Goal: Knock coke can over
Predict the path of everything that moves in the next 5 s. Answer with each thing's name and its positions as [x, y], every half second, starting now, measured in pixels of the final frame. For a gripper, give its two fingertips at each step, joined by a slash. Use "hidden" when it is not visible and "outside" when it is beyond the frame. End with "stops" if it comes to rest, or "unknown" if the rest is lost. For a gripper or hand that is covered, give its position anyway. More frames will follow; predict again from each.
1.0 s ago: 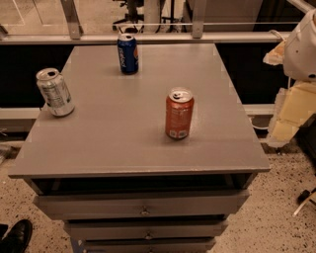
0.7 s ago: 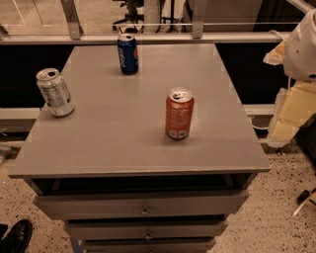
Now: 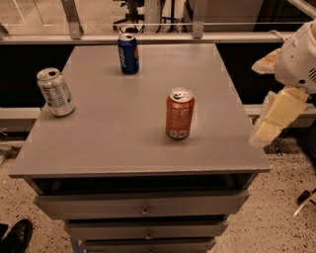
red coke can: [179, 114] [179, 114] [179, 114] [179, 114] [179, 114] [179, 112] [180, 108] [175, 98] [163, 99] [160, 109] [156, 119]
robot gripper: [255, 143]/[253, 68] [230, 141]/[234, 76] [201, 140]/[213, 85] [187, 138]/[201, 84] [174, 140]/[192, 88] [168, 124]/[178, 97] [169, 114]/[178, 94] [167, 107]/[172, 86] [157, 113]/[156, 87] [156, 125]/[153, 99] [155, 137]/[149, 111]

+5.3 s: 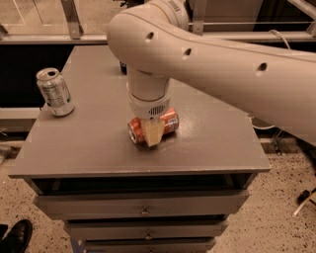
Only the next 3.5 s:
red coke can: [154, 126] [155, 125] [157, 124] [153, 118] [153, 114] stops
robot gripper: [154, 145]/[147, 119] [157, 147]/[148, 117] [159, 148]/[150, 115] [168, 152]/[146, 101] [171, 145]/[148, 97] [173, 142]/[149, 94] [181, 137]/[160, 87] [189, 132]/[171, 82]

